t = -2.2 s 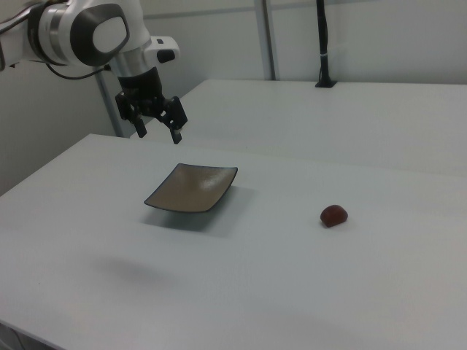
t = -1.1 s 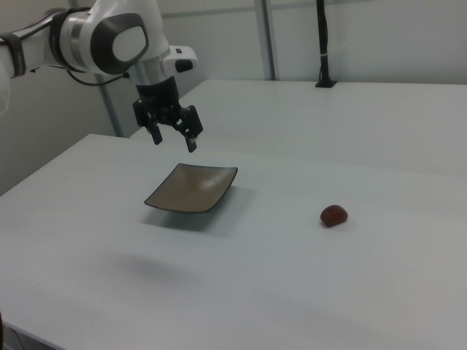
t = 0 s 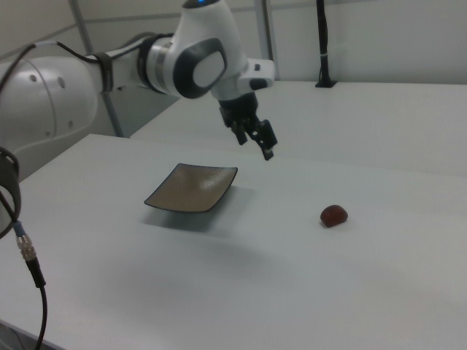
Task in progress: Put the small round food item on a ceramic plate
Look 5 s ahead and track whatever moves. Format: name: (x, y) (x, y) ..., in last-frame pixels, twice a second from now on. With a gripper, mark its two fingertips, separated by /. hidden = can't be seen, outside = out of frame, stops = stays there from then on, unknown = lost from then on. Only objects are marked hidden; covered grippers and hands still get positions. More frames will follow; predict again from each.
small round reddish-brown food item: (334, 216) (334, 216) (334, 216) (334, 216) (334, 216) (334, 216) (334, 216) (334, 217) (320, 198) (305, 179) (278, 169)
gripper: (269, 158)/(245, 144) (298, 169)/(276, 154) (320, 184)/(298, 168) (336, 208)/(314, 191) (340, 214)/(318, 197) (348, 222)/(327, 203) (347, 222)/(329, 206) (343, 218)/(335, 212) (344, 208)/(340, 204) (333, 190)/(328, 187) (269, 151)/(264, 148)

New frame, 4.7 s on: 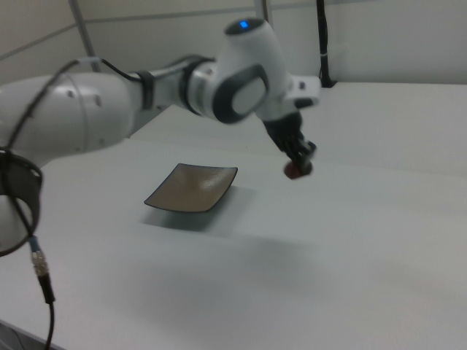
small round reddish-brown food item: (298, 169) (259, 169) (221, 168) (184, 168) (186, 175) (188, 183) (190, 190) stops
gripper: (307, 171)/(301, 167) (232, 148)/(226, 146) (191, 160)/(184, 158) (191, 167)/(184, 166) (191, 176)/(184, 175) (197, 183)/(190, 181) (197, 186)/(187, 184) (206, 182)/(180, 177) (201, 164)/(172, 158) (181, 152)/(150, 145) (175, 149)/(140, 144)

